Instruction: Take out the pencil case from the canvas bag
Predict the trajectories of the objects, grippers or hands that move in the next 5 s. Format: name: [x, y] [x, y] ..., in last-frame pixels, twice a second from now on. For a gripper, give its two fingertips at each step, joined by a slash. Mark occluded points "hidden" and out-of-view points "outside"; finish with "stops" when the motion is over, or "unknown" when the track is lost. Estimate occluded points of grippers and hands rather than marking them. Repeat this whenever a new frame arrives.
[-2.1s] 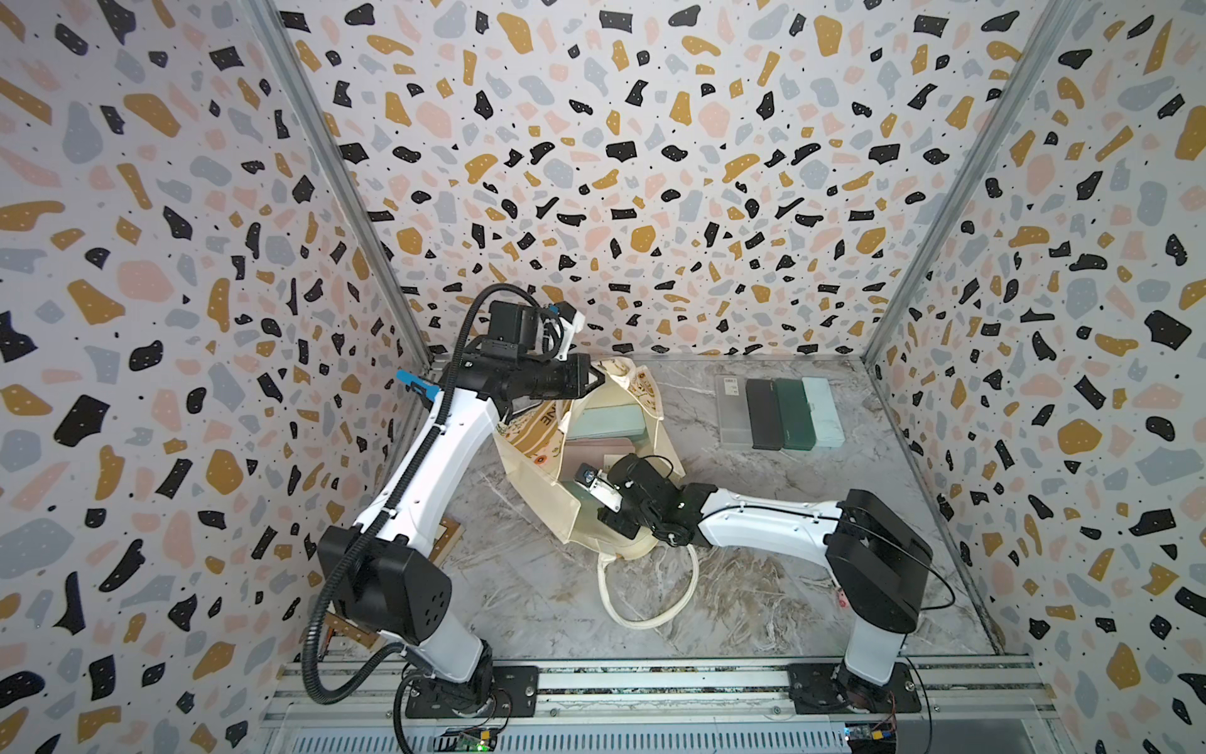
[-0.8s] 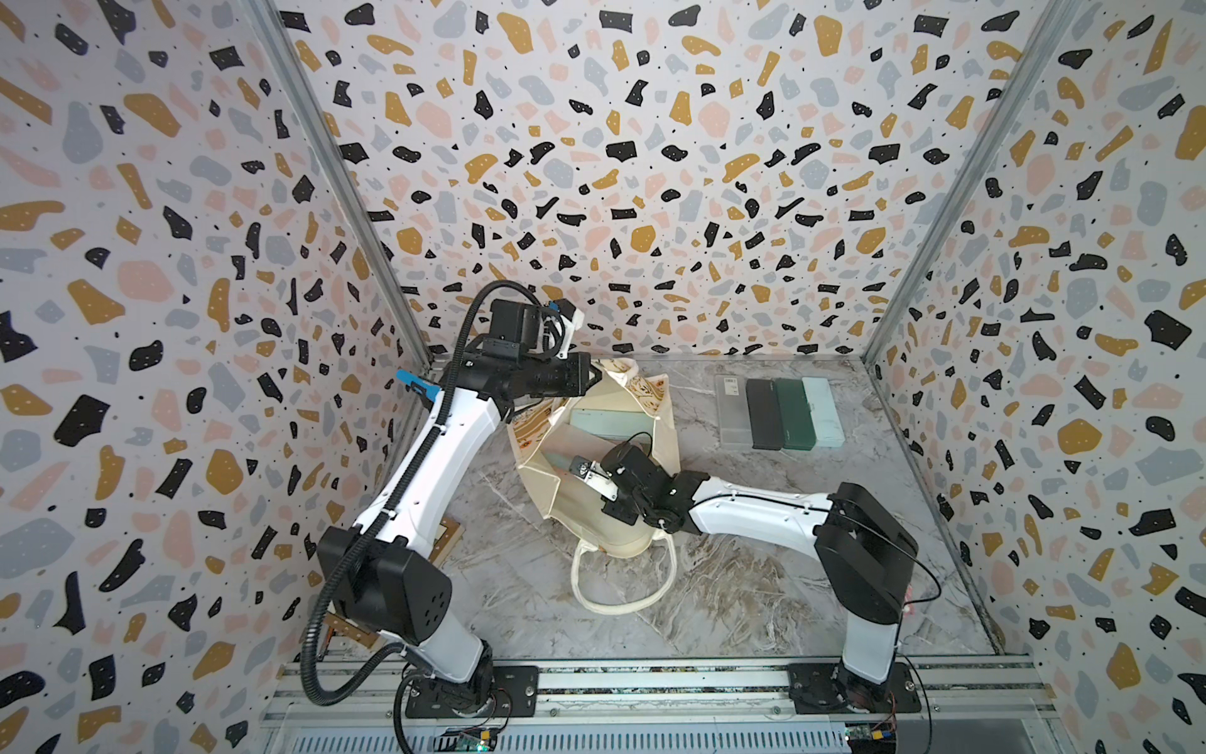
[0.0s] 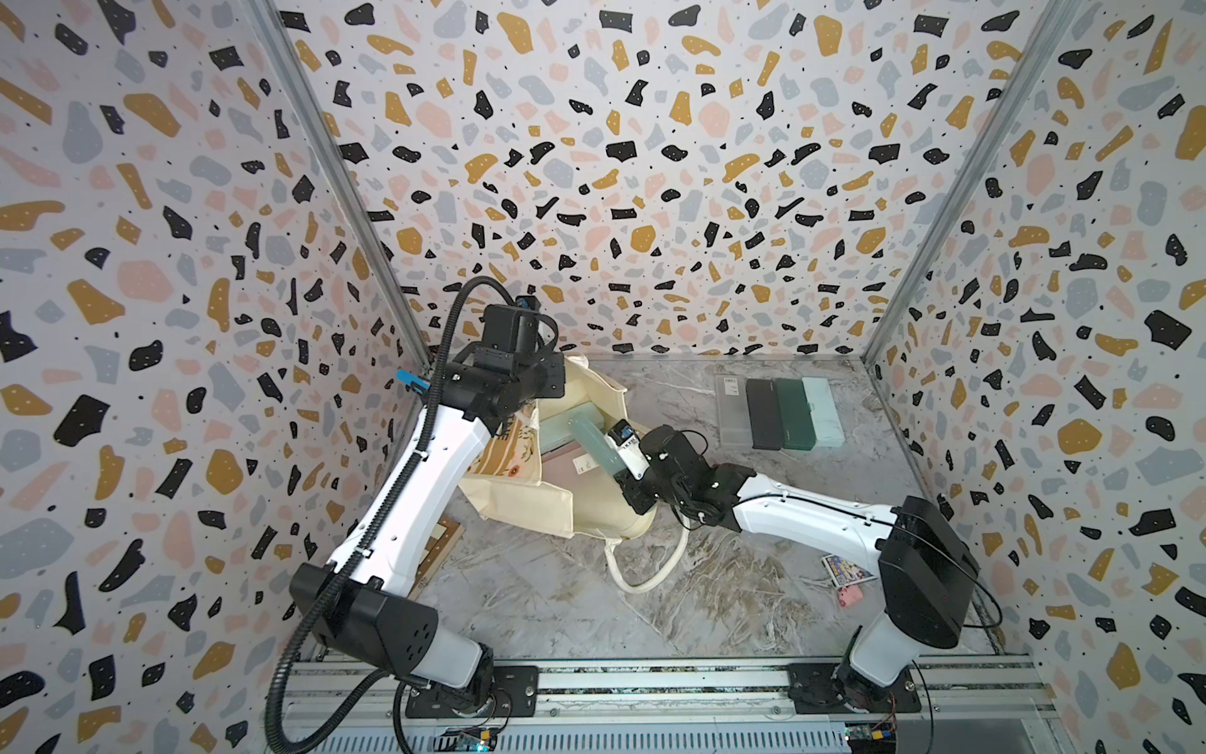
cream canvas bag: [556, 460] [555, 453] [555, 455] [558, 470] [562, 480] [575, 467] [591, 448] [596, 443] [596, 443] [599, 448] [609, 457]
teal pencil case: [601, 447] [705, 450] [771, 471] [778, 495] [769, 499] [761, 500] [768, 500] [791, 499] [816, 491] stops
translucent white pencil case: [565, 464] [552, 451] [546, 455] [552, 472] [557, 479] [569, 466] [584, 447] [586, 443] [586, 443] [589, 449] [603, 460]
pink pencil case: [563, 466] [550, 453] [544, 456] [550, 474] [555, 481] [567, 467] [582, 449] [584, 445] [584, 445] [587, 451] [601, 461]
left gripper: [563, 379]/[563, 386] [549, 375]/[549, 383] [541, 384]/[541, 391] [549, 399]/[549, 407] [560, 403]/[560, 410] [572, 392]/[572, 399] [586, 378]/[586, 386] [590, 375]/[590, 383] [590, 375]/[590, 383] [598, 375]/[598, 383] [614, 375]/[614, 383]
right gripper: [624, 460]/[612, 473] [715, 460]/[708, 477] [773, 471]/[767, 489] [781, 485]/[774, 501] [777, 485]/[773, 502] [761, 483]/[760, 502] [750, 481]/[750, 501] [768, 479]/[770, 499] [791, 473]/[794, 492] [787, 473]/[791, 492] [787, 488]/[791, 508]

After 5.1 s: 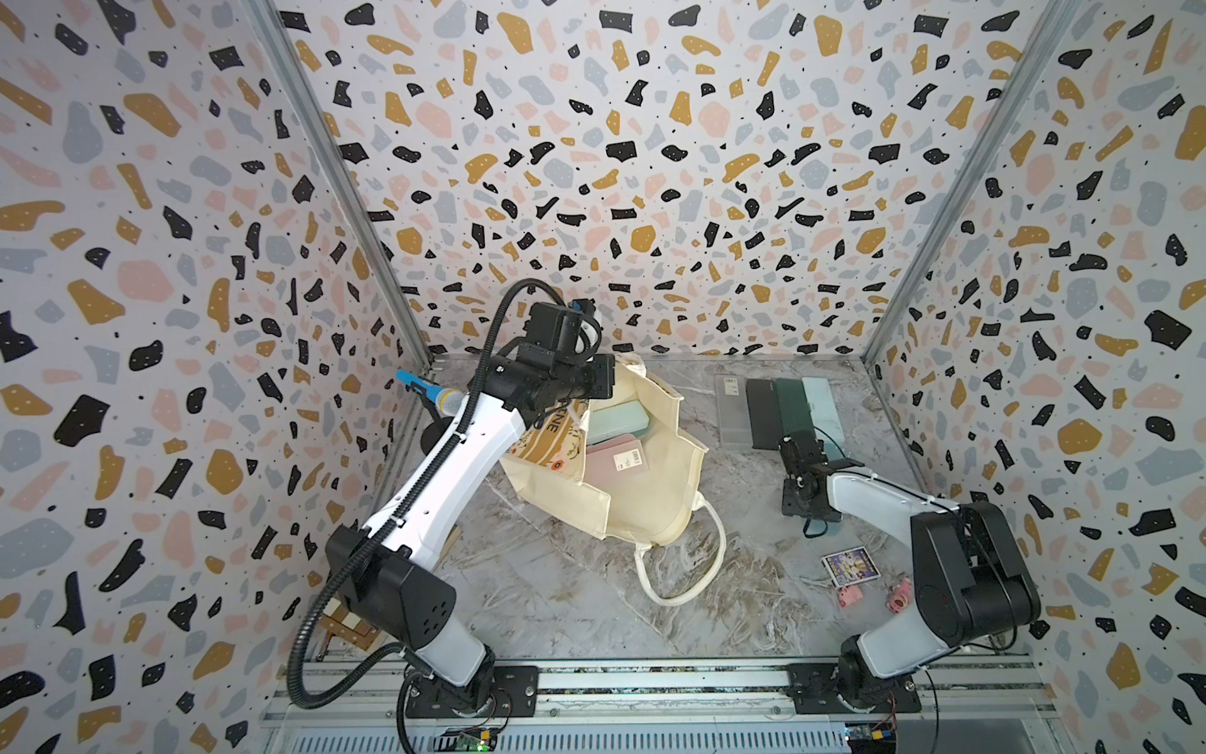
cream canvas bag: [610, 458] [610, 458] [609, 457] [595, 461] [588, 462] [588, 462] [589, 462] [605, 464] [614, 466] [597, 469] [588, 471]
left gripper: [616, 375]/[616, 383] [616, 375]/[616, 383] [616, 375]/[616, 383] [597, 380]/[597, 387] [590, 383]/[590, 390] [590, 383]/[590, 390] [594, 383]/[594, 390] [614, 380]/[614, 388] [626, 379]/[626, 386] [612, 387]/[612, 394] [604, 393]/[604, 401]
right gripper: [788, 490]/[791, 511] [802, 500]/[804, 519] [835, 479]/[828, 496] [842, 466]/[833, 483] [841, 460]/[833, 477] [842, 455]/[834, 472] [833, 438]/[822, 457] [761, 447]/[766, 478] [674, 495]/[694, 525] [628, 507]/[645, 531] [605, 485]/[612, 510]

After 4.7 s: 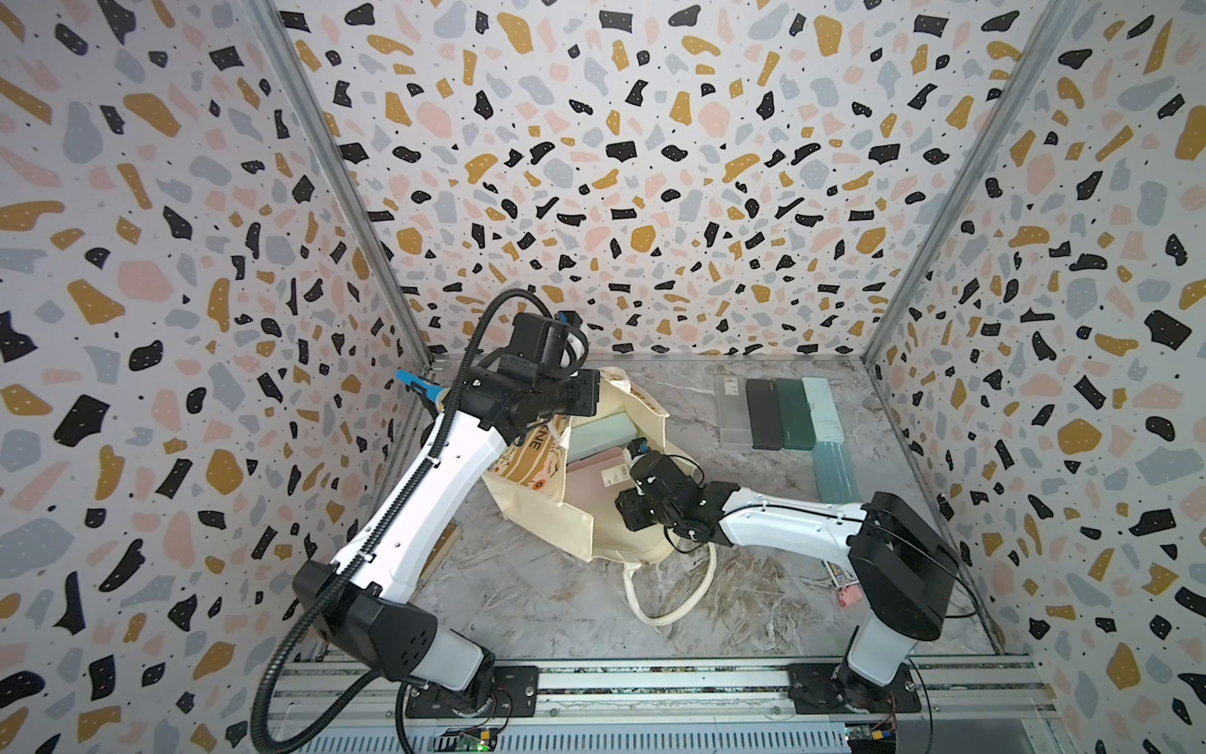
cream canvas bag: [586, 471] [590, 471] [596, 471] [598, 473] [601, 475] [601, 475] [604, 472] [602, 470] [596, 463] [592, 447] [586, 438]
translucent white pencil case: [596, 479] [597, 477] [601, 477] [605, 475] [610, 473] [610, 472] [609, 467] [612, 460] [636, 448] [704, 437] [764, 436]
pink pencil case: [594, 479] [596, 479] [597, 479] [601, 479] [604, 479] [605, 479] [602, 479] [595, 477] [586, 473] [585, 464] [582, 455]
left gripper: [603, 392]/[603, 400] [605, 394]/[605, 402] [609, 400]/[609, 407] [612, 404]/[612, 411] [615, 408]/[615, 416] [616, 409]/[616, 417] [612, 406]/[612, 414] [610, 402]/[610, 410] [605, 395]/[605, 403] [588, 375]/[588, 382] [576, 359]/[576, 367]
right gripper: [616, 498]/[629, 522] [597, 477]/[601, 501] [597, 452]/[594, 469] [603, 450]/[603, 469] [609, 447]/[612, 469] [614, 445]/[616, 466] [607, 437]/[607, 457] [611, 437]/[614, 460] [635, 423]/[646, 462] [708, 408]/[717, 454] [768, 403]/[774, 448]

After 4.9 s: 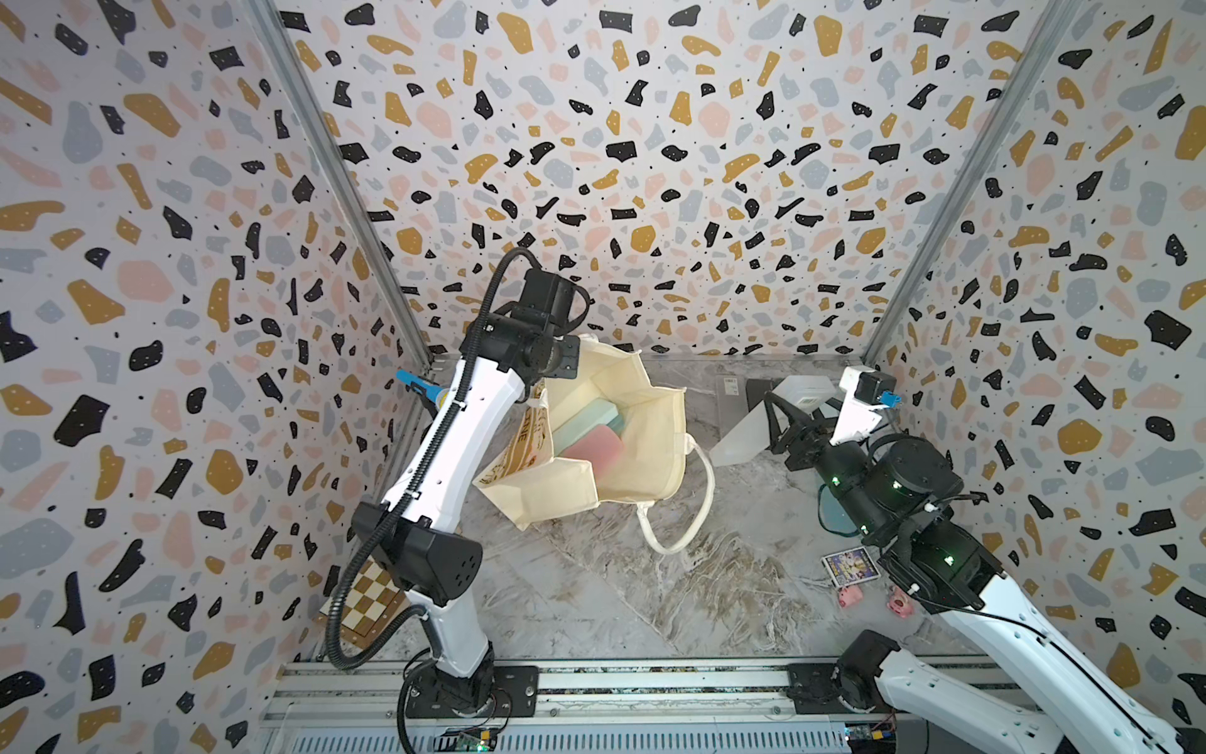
cream canvas bag: [588, 435] [579, 447] [586, 464] [581, 463] [579, 464] [584, 473] stops
translucent white pencil case: [759, 428] [782, 469] [784, 498] [790, 492] [793, 489] [793, 491] [798, 491] stops
left gripper: [575, 358]/[575, 366] [582, 364]/[582, 371] [582, 377]/[582, 385] [574, 376]/[574, 383] [571, 377]/[571, 385] [579, 389]/[579, 397] [582, 394]/[582, 402] [582, 394]/[582, 402] [585, 394]/[585, 402] [598, 394]/[598, 402] [600, 391]/[600, 398]
right gripper: [767, 396]/[774, 447] [773, 432]/[771, 454] [767, 449]/[769, 467] [765, 446]/[766, 465] [765, 450]/[766, 469] [762, 475]/[764, 495] [766, 482]/[768, 503] [773, 478]/[775, 501] [756, 481]/[760, 498] [663, 501]/[679, 488] [605, 505]/[620, 489]

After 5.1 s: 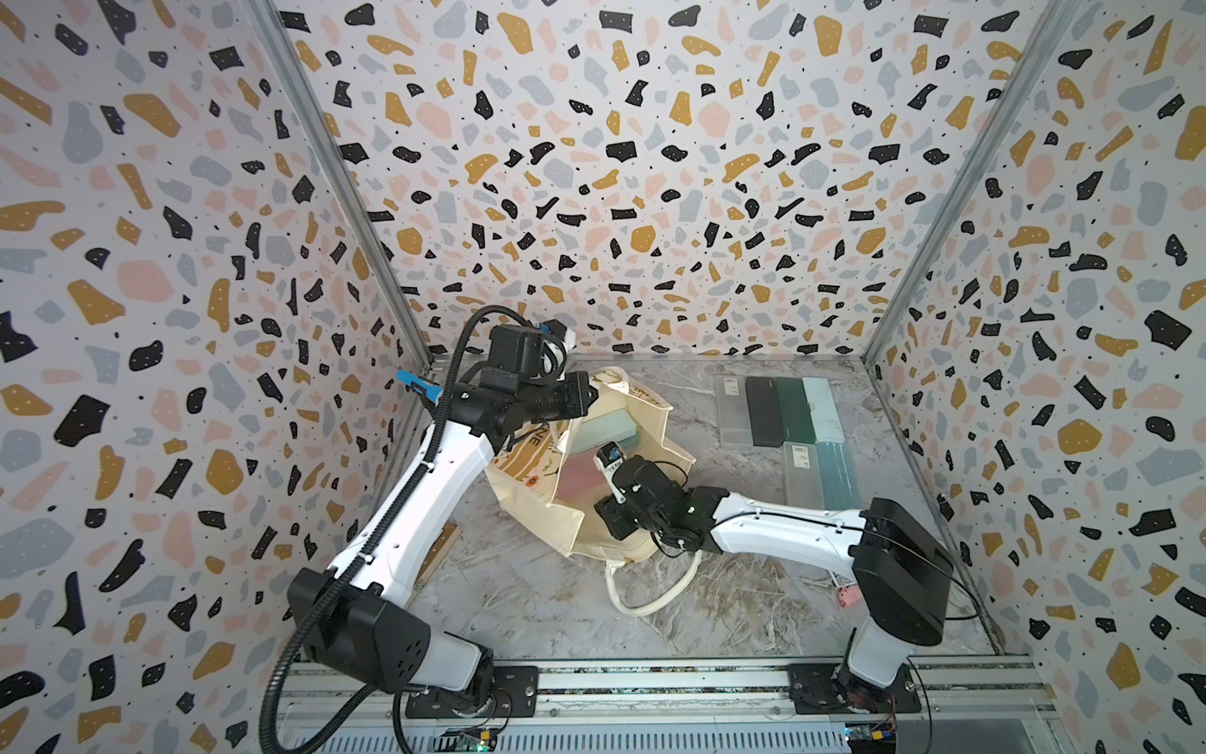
cream canvas bag: [590, 469] [592, 475] [596, 477] [601, 479] [603, 481] [603, 481] [603, 479] [603, 476] [603, 473] [596, 449] [582, 422]
pink pencil case: [586, 473] [588, 477] [593, 480] [598, 483] [604, 484] [607, 482] [613, 474] [629, 462] [661, 439] [710, 420] [765, 432]
left gripper: [599, 390]/[599, 398] [599, 400]/[599, 407] [606, 404]/[606, 412] [613, 409]/[613, 417] [618, 413]/[618, 421] [620, 414]/[620, 422] [617, 415]/[617, 422] [615, 415]/[615, 422] [616, 413]/[616, 420] [594, 388]/[594, 396] [571, 341]/[571, 349]
right gripper: [596, 505]/[609, 490] [607, 466]/[610, 484] [606, 456]/[605, 474] [606, 450]/[604, 468] [607, 448]/[611, 468] [610, 444]/[612, 464] [610, 436]/[611, 459] [629, 431]/[633, 463] [660, 417]/[671, 460] [707, 402]/[718, 452] [759, 409]/[765, 456]

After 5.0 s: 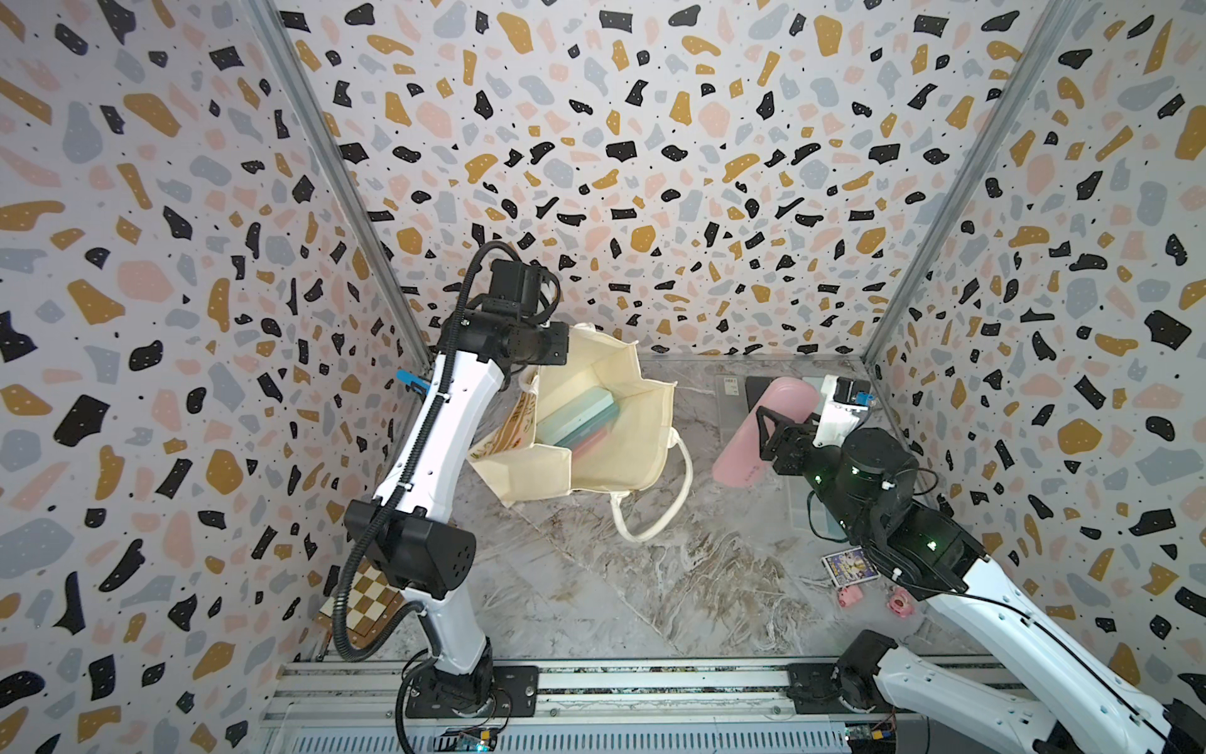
cream canvas bag: [582, 422] [575, 441] [570, 457] [572, 459] [573, 460] [587, 467] [605, 475] [605, 475] [599, 494] stops
pink pencil case: [765, 432] [763, 475] [762, 507] [768, 496] stops
left gripper: [571, 341]/[571, 349] [569, 366]/[569, 374] [567, 387]/[567, 394] [569, 388]/[569, 396] [571, 388]/[571, 396] [592, 397]/[592, 404] [618, 407]/[618, 415] [616, 407]/[616, 415] [610, 415]/[610, 422] stops
right gripper: [759, 409]/[765, 456] [753, 435]/[757, 469] [748, 455]/[750, 477] [748, 450]/[750, 471] [745, 443]/[747, 463] [713, 463]/[724, 489] [673, 490]/[697, 522] [616, 524]/[637, 549] [601, 492]/[612, 518] [607, 474]/[613, 498] [612, 456]/[614, 477]

